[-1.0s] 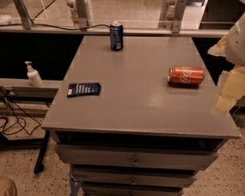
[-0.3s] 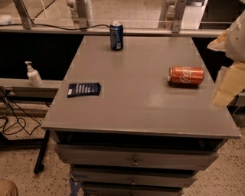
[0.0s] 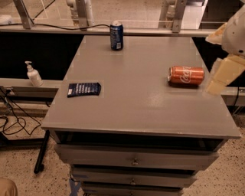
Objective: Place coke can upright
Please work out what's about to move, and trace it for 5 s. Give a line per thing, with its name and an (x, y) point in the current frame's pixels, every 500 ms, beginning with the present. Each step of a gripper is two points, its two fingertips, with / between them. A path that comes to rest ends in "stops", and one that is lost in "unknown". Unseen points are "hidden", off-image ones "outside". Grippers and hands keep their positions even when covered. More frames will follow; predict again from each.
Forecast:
red Coca-Cola can: (186, 76) (186, 76) (186, 76) (186, 76) (186, 75) (186, 74) (186, 69) (182, 62) (176, 55) (168, 52) (165, 52)
robot gripper: (206, 95)/(207, 39) (191, 89)/(193, 41) (180, 89)/(182, 49) (175, 92)/(176, 54) (174, 88)/(174, 61) (173, 82)/(173, 65) (172, 76)/(173, 60) (168, 65)/(169, 52) (162, 53)/(164, 42) (155, 47)/(158, 38) (152, 47)/(155, 38)

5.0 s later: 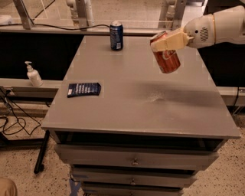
red Coca-Cola can: (165, 52) (169, 56) (175, 65) (185, 72) (183, 72) (189, 76) (195, 85) (198, 95) (198, 100) stops
robot gripper: (152, 47)/(155, 38) (157, 51)/(160, 41) (165, 59)/(168, 49) (175, 68)/(178, 56) (174, 69)/(177, 55) (182, 77)/(184, 59) (189, 87)/(191, 69) (193, 95)/(196, 78) (193, 98)/(196, 82) (194, 99)/(196, 81) (202, 101)/(203, 68)

